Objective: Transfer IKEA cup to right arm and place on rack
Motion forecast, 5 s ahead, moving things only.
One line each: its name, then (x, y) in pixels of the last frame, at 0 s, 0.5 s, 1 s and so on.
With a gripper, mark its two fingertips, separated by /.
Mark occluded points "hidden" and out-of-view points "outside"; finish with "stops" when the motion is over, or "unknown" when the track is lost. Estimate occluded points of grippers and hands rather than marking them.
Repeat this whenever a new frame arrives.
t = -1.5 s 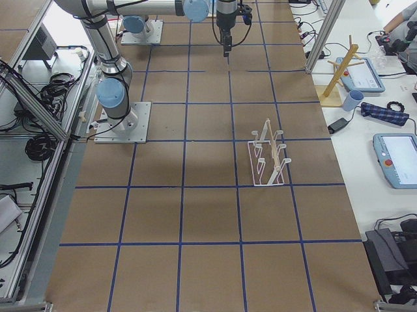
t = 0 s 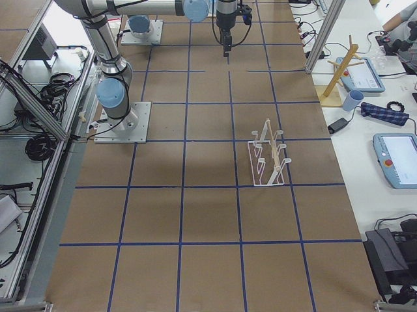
robot's left gripper: outside outside outside outside outside outside outside outside/(214, 0) outside/(214, 3) (216, 3)/(216, 3) (220, 0)/(220, 0)

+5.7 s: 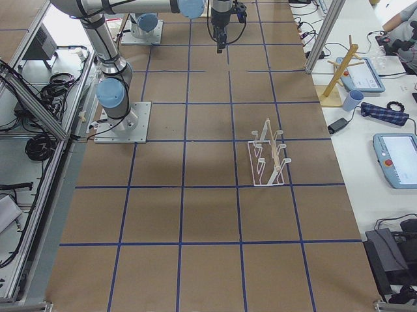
robot's right gripper: (216, 40)/(219, 53) (216, 40)/(220, 54) (215, 45)/(219, 59) (215, 44)/(224, 57) (220, 32)/(235, 44) (224, 20)/(243, 26) (227, 7)/(247, 9) (226, 1)/(247, 1) outside outside/(239, 1) (219, 1)/(238, 3)

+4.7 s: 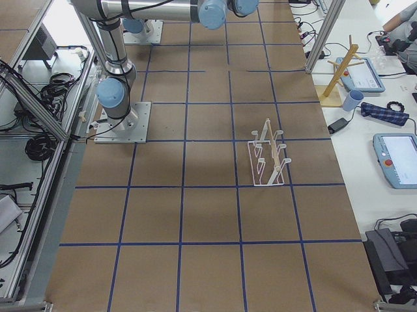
light blue cup: hidden hidden hidden hidden hidden hidden hidden hidden hidden (226, 79) (229, 92)
robot's left gripper: (226, 7)/(226, 6) (226, 7)/(226, 6) (226, 7)/(226, 6) (226, 7)/(226, 6) (226, 7)/(227, 6) (226, 7)/(227, 6) (224, 13)/outside (225, 12)/outside (217, 10)/outside (212, 6)/(214, 3) outside
robot's right gripper: (218, 0)/(238, 2) (221, 2)/(240, 4) (221, 1)/(240, 2) (222, 2)/(240, 3) (223, 1)/(238, 2) (223, 1)/(237, 2) outside/(237, 1) (225, 2)/(239, 3) (223, 22)/(238, 24) (220, 67)/(235, 71) (220, 104)/(235, 109)

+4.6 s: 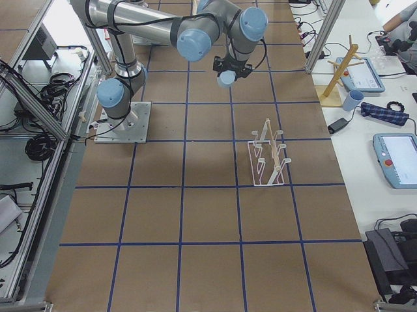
light blue cup: (226, 79) (230, 95) (234, 111) (238, 128) (244, 128) (250, 128) (253, 130) (253, 133) (253, 136) stops
robot's left gripper: (211, 4)/(213, 3) outside outside outside outside outside stops
robot's right gripper: (219, 77)/(234, 81) (219, 108)/(235, 113) (223, 120)/(238, 127) (231, 125)/(245, 131) (242, 123)/(256, 128) (244, 124)/(259, 130) (246, 127)/(260, 133) (248, 127)/(263, 133) (248, 124)/(268, 131) (249, 94)/(268, 103) (239, 32)/(253, 47)

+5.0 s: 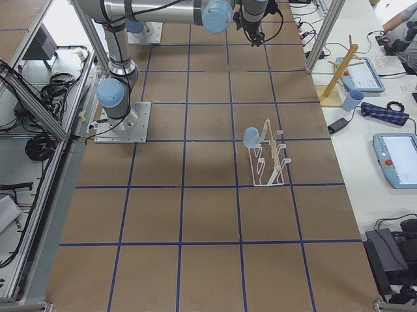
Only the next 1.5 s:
robot's right gripper: (239, 31)/(253, 46) (231, 36)/(241, 52) (234, 50)/(238, 63) (235, 49)/(237, 63)

